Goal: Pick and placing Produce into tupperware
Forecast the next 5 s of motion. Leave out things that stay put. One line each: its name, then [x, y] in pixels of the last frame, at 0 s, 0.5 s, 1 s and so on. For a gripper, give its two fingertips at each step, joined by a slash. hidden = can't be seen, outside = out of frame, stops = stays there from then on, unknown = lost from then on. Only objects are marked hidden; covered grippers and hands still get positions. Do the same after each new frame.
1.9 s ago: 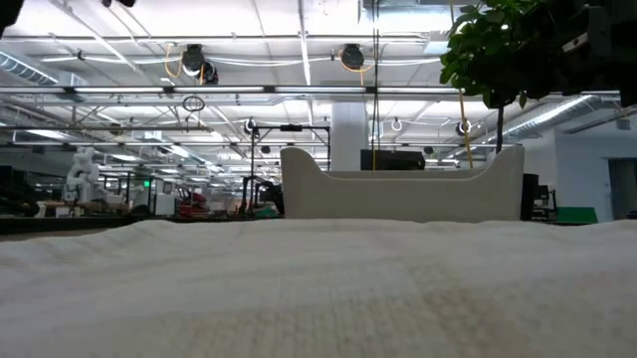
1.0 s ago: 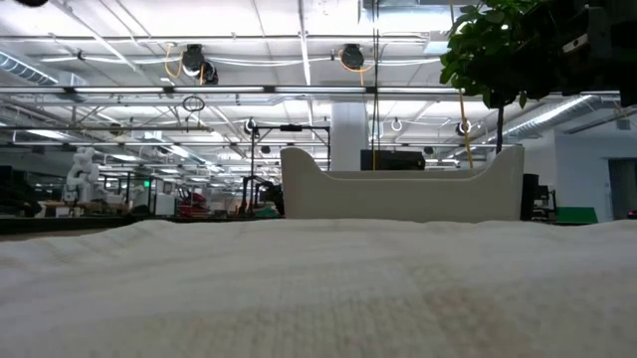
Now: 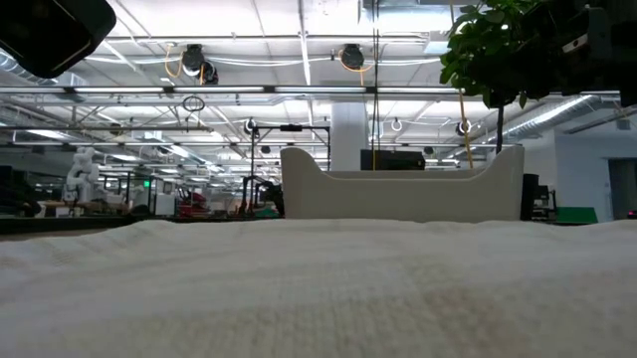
yellow toy produce piece: hidden hidden hidden hidden hidden hidden hidden [62, 24] [121, 5] [145, 0] [167, 0]
robot's left gripper: outside outside outside outside outside outside outside [4, 85]/[24, 22] [124, 36]/outside [142, 28]/outside [195, 5]/outside

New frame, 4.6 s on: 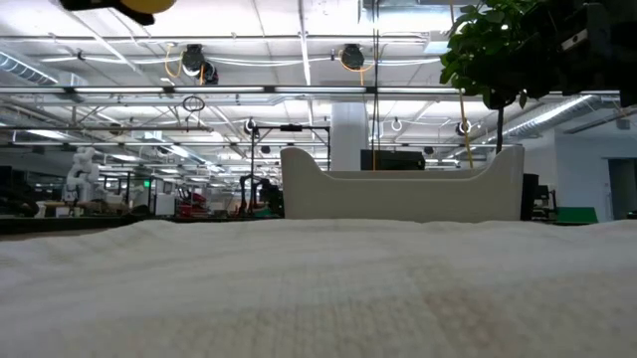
yellow toy produce piece: [147, 0] [171, 0] [196, 1] [215, 1] hidden hidden [295, 7] [323, 40] [359, 81] [372, 121] [353, 136]
robot's left gripper: [152, 21]/outside outside outside [228, 13]/outside outside outside [286, 18]/[292, 5] [347, 63]/[353, 48] [374, 96]/[376, 77] [384, 141]/[381, 128] [354, 156]/[361, 148]
robot's right gripper: [468, 80]/[468, 80] [467, 69]/[467, 69] [468, 51]/[468, 51] [468, 56]/[468, 56] stops

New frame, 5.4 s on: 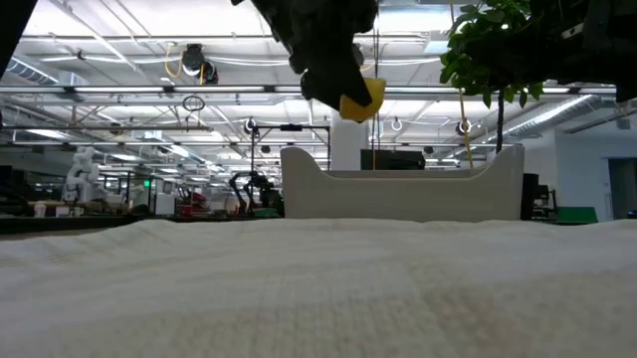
yellow toy produce piece: [362, 98] [362, 146] [363, 161] [370, 176] hidden hidden hidden hidden hidden hidden hidden
robot's left gripper: [365, 118]/[369, 105] [364, 167]/[364, 157] [363, 180]/[363, 171] [369, 195]/[370, 188] [366, 218]/[363, 215] [367, 216]/[358, 219] [359, 219]/[359, 218] [356, 237]/[360, 238] [358, 237]/[358, 239] [360, 236]/[360, 239] [372, 189]/[371, 189]

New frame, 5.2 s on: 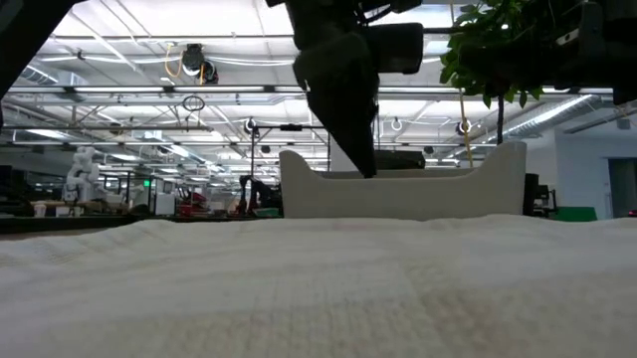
robot's left gripper: [375, 174]/[373, 173] [347, 150]/[345, 152] [332, 125]/[332, 125] [294, 138]/[294, 138] [287, 164]/[287, 164] [295, 186]/[295, 186] [297, 188]/[297, 188] [304, 182]/[304, 182] [302, 179]/[302, 179] [304, 178]/[304, 178] [293, 183]/[293, 183]
robot's right gripper: [462, 69]/[462, 69] [462, 72]/[462, 72] [464, 70]/[464, 70] [468, 63]/[468, 63] [497, 73]/[497, 73] [547, 109]/[547, 109] [550, 182]/[550, 182] [516, 198]/[516, 198] [480, 202]/[480, 202] [477, 204]/[477, 204] [481, 197]/[481, 197]

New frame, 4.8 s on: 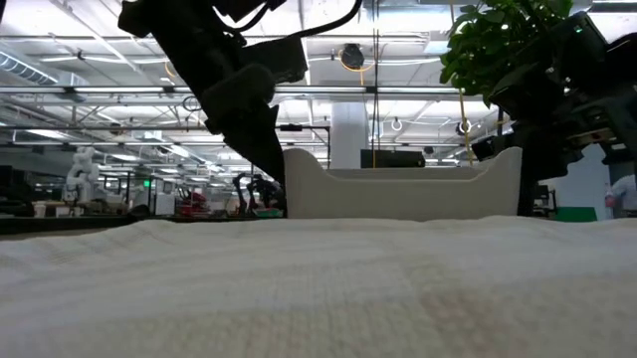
robot's left gripper: [295, 183]/[295, 183] [289, 185]/[289, 185] [270, 149]/[270, 149] [289, 119]/[289, 119] [246, 98]/[246, 98] [199, 79]/[199, 79] [191, 84]/[191, 84] [182, 97]/[182, 97] [168, 101]/[168, 101] [160, 92]/[160, 92] [160, 100]/[160, 100]
robot's right gripper: [478, 201]/[478, 201] [487, 197]/[487, 197] [497, 187]/[497, 187] [495, 159]/[495, 159] [491, 124]/[491, 124] [494, 83]/[494, 83] [502, 65]/[502, 65] [510, 70]/[510, 70] [518, 64]/[518, 64] stops

